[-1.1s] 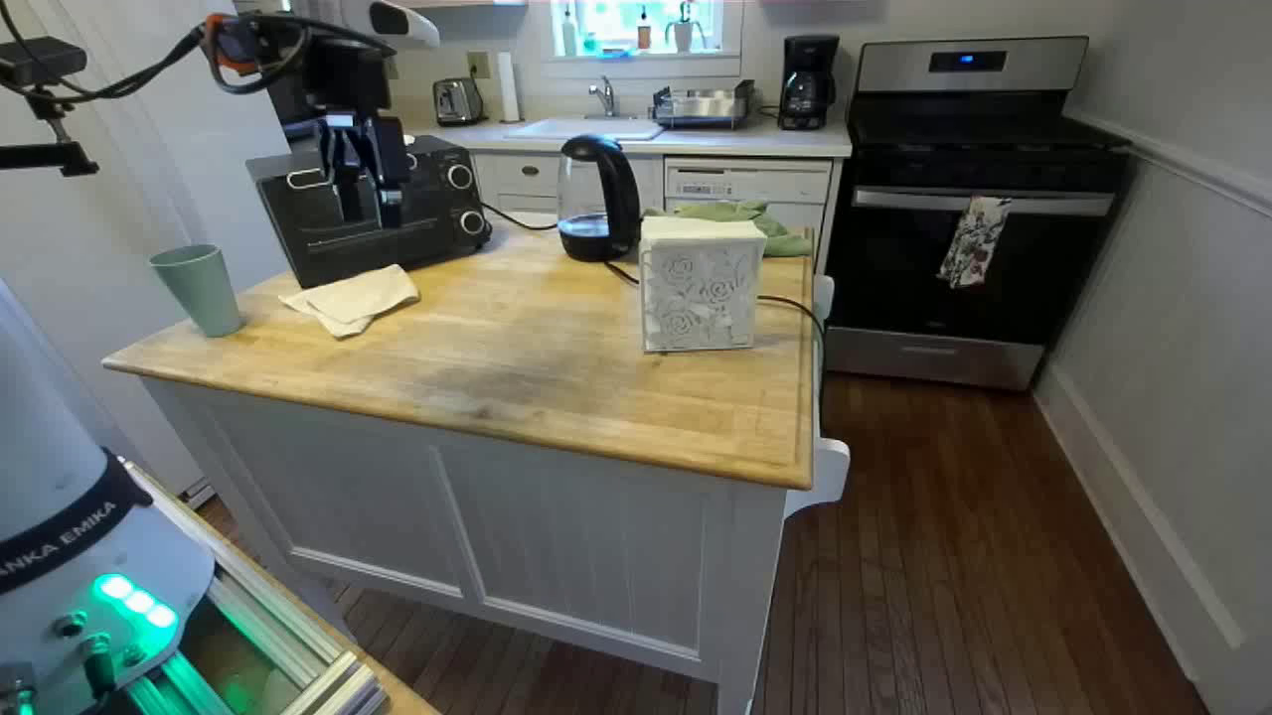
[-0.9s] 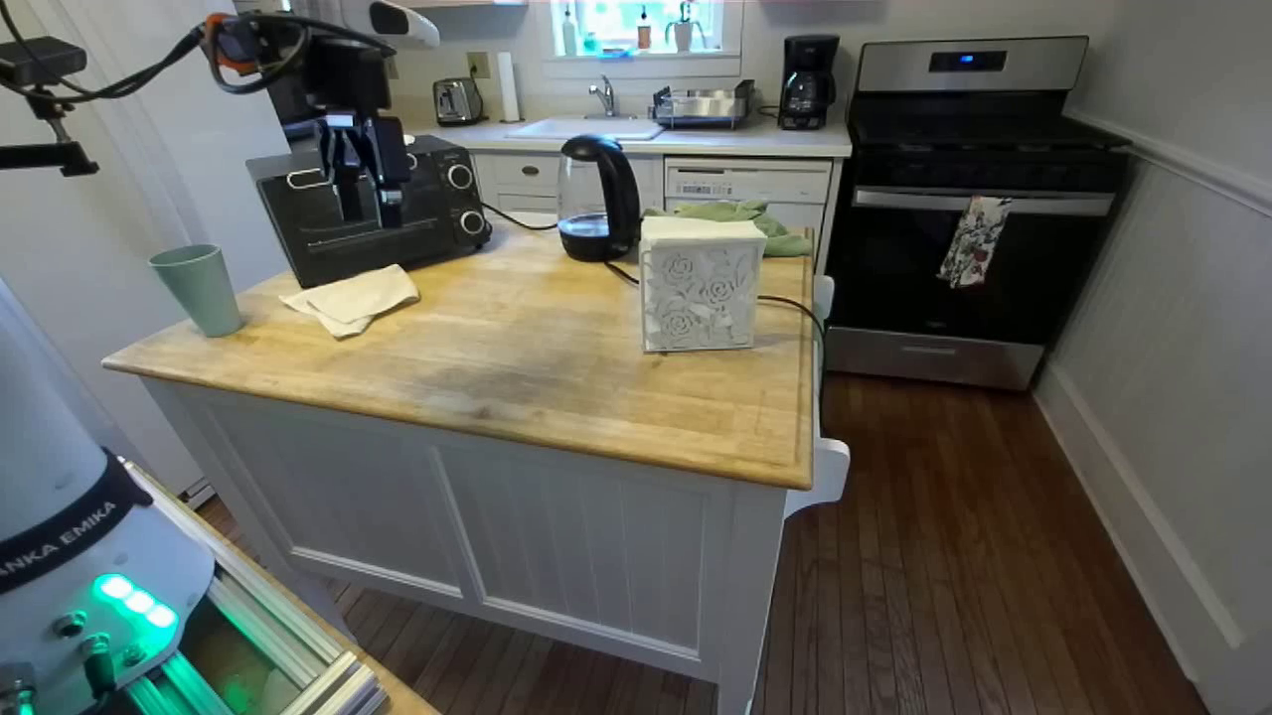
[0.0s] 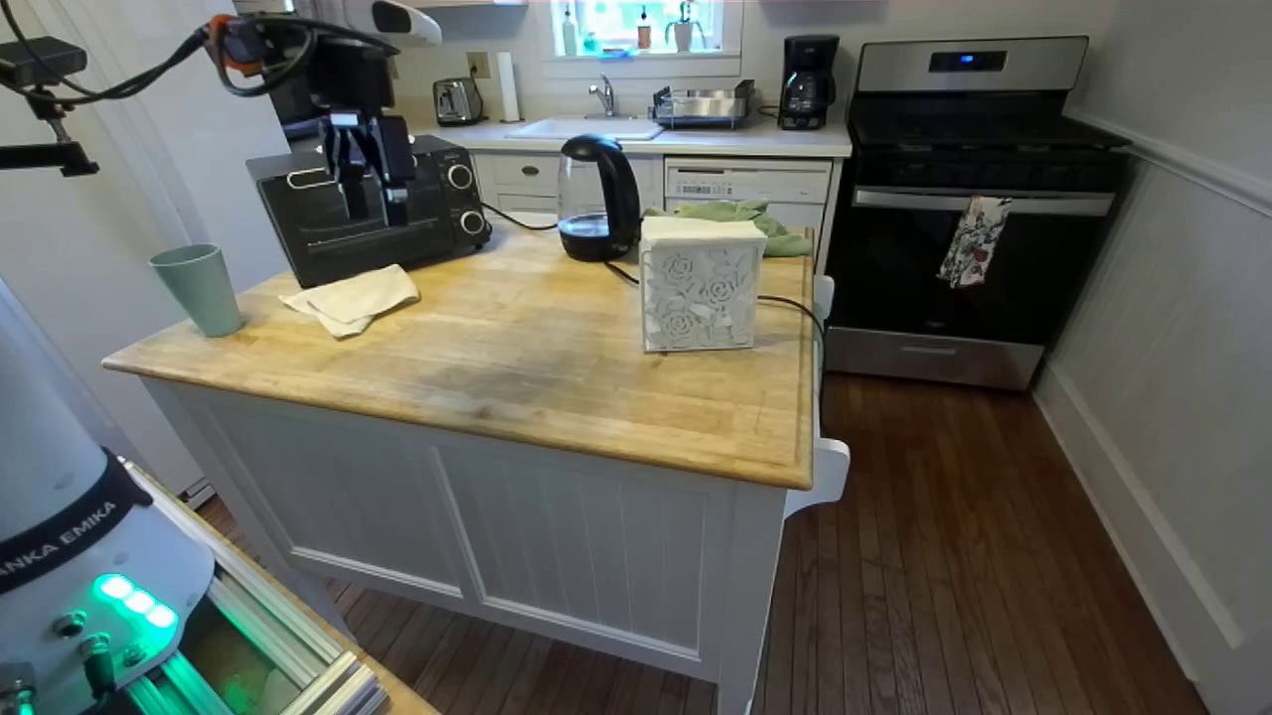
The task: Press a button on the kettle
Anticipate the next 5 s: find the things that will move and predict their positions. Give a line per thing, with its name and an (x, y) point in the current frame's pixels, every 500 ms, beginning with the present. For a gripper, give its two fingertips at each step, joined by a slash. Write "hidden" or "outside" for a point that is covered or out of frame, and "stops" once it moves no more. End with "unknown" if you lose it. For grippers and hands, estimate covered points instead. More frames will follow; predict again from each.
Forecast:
gripper: (400, 225)/(364, 219) (496, 222)/(456, 216) (570, 232)/(538, 227) (579, 243)/(570, 241) (575, 241)/(575, 241) (596, 241)/(596, 241) (604, 249)/(604, 249) (613, 245)/(613, 245) (617, 248)/(617, 248) stops

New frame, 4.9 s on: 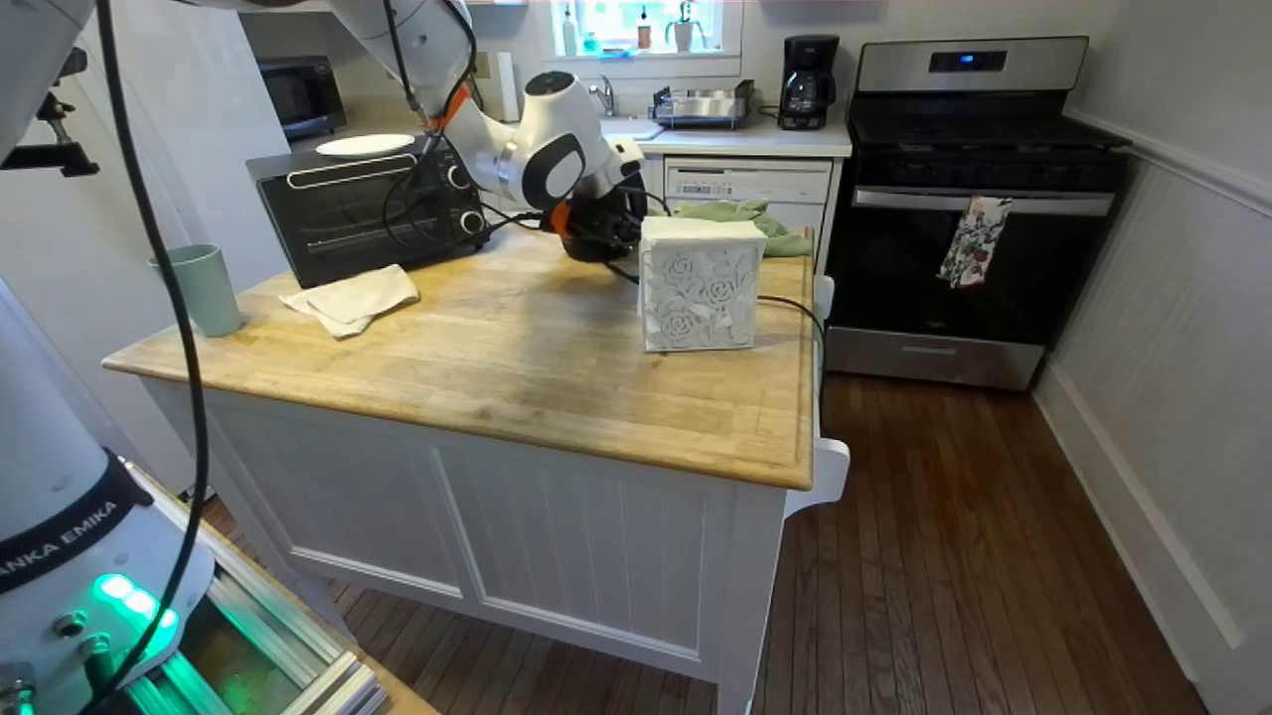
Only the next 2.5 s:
gripper: (625, 252)/(625, 252) (626, 248)/(626, 248) (617, 243)/(617, 243) (592, 231)/(592, 231) (561, 195)/(555, 194) (551, 143)/(519, 135)

